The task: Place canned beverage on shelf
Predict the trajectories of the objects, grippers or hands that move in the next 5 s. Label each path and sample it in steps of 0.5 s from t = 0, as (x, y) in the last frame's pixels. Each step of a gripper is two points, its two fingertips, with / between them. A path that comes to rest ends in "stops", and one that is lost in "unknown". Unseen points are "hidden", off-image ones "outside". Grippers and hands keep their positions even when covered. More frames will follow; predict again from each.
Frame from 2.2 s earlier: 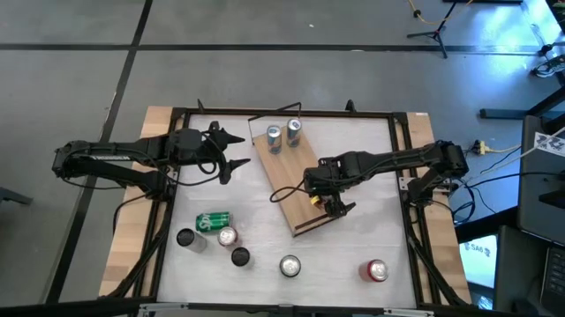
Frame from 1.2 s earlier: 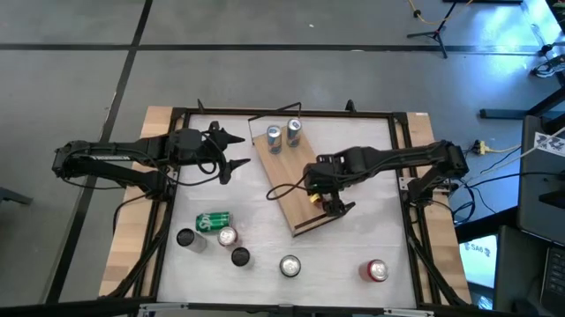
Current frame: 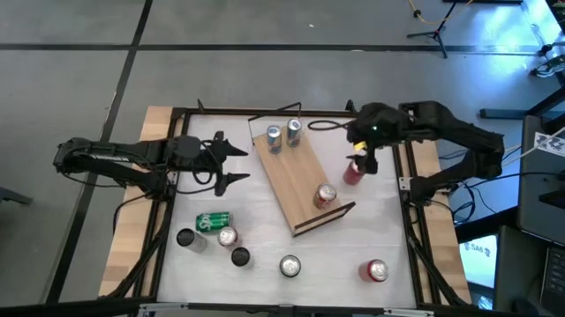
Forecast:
robot's left gripper: (249, 155)/(250, 174) (252, 168)/(253, 189) (266, 181)/(265, 202) (271, 185)/(271, 206) stops
robot's right gripper: (347, 156)/(350, 131) (357, 154)/(361, 132) (360, 171)/(363, 151) (356, 177)/(358, 157) (354, 179)/(356, 160) (352, 179)/(356, 160) (349, 176)/(360, 162) (348, 174)/(361, 162) (350, 174)/(359, 163) (354, 183)/(353, 167) (354, 183)/(352, 166)

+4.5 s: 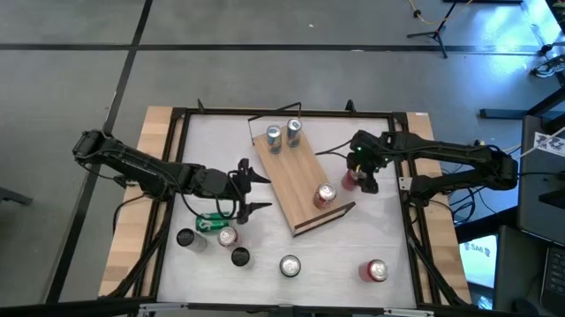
robot's right gripper: (354, 183)/(353, 167) (354, 183)/(352, 166) (354, 183)/(352, 166) (354, 183)/(352, 166) (353, 180)/(354, 163) (351, 179)/(352, 163) (351, 180)/(352, 162) (352, 180)/(353, 161) (349, 176)/(354, 158) (347, 170)/(358, 156) (350, 175)/(360, 160)

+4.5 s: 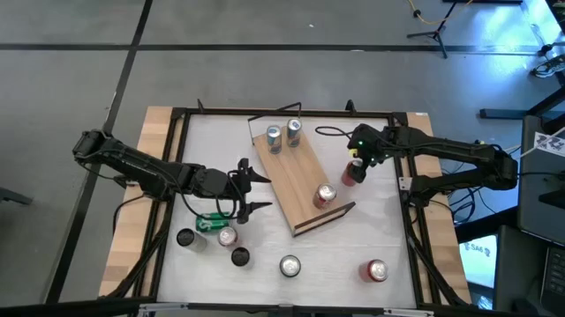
red soda can: (352, 173) (352, 173) (352, 173) (352, 173) (351, 172) (348, 167) (333, 169) (318, 171) (304, 178) (299, 186) (298, 187)
robot's right gripper: (347, 170)/(358, 156) (350, 175)/(360, 160) (347, 176)/(358, 161) (348, 175)/(357, 162) (349, 174)/(357, 162) (345, 169)/(352, 156) (337, 156)/(342, 142) (320, 162)/(321, 146) (306, 184)/(303, 167) (301, 189)/(298, 173) (300, 190)/(297, 174)

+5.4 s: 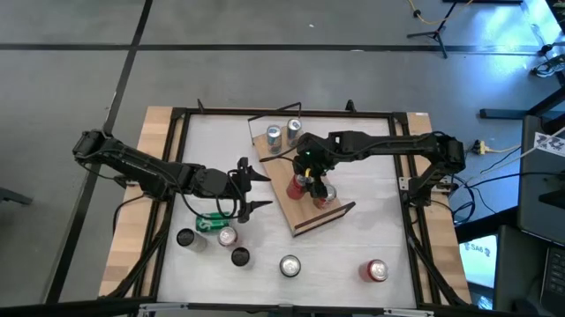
robot's right gripper: (300, 190)/(297, 174) (300, 190)/(297, 174) (300, 190)/(297, 174) (300, 193)/(297, 171) (303, 191)/(300, 169) (326, 191)/(323, 167) (350, 230)/(354, 203) (377, 266)/(387, 241) (374, 280)/(382, 255) stops

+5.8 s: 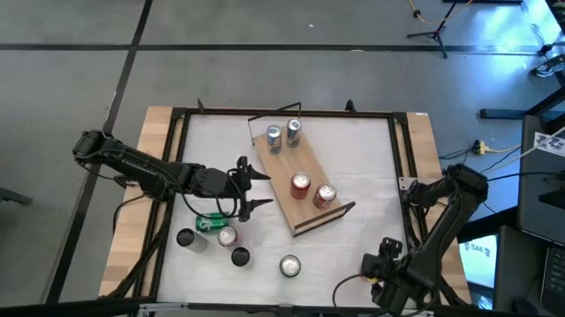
red soda can: (373, 270) (373, 270) (369, 266) (361, 242) (352, 208) (343, 173) (332, 169) (322, 173) stops
robot's right gripper: (372, 284)/(377, 258) (371, 283)/(377, 258) (369, 277)/(372, 258) (368, 256)/(369, 236) (372, 210)/(374, 190) (354, 175)/(353, 156) (334, 174)/(330, 156) (325, 179)/(320, 162) (320, 182)/(315, 164) (324, 180)/(319, 162) (324, 176)/(318, 159)

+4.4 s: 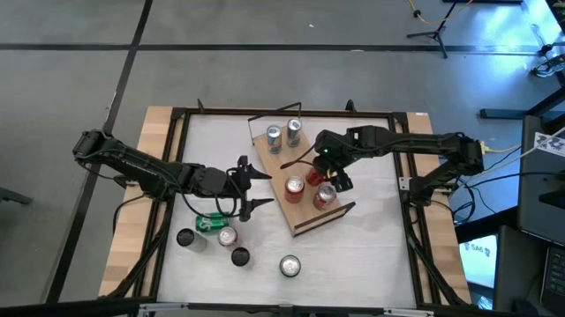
robot's right gripper: (324, 179)/(319, 162) (324, 177)/(318, 160) (323, 178)/(318, 161) (323, 180)/(317, 164) (322, 179)/(316, 163) (322, 179)/(316, 163) (323, 181)/(315, 160) (328, 178)/(320, 158) (341, 171)/(333, 150) (345, 153)/(342, 133) (328, 152)/(326, 134)

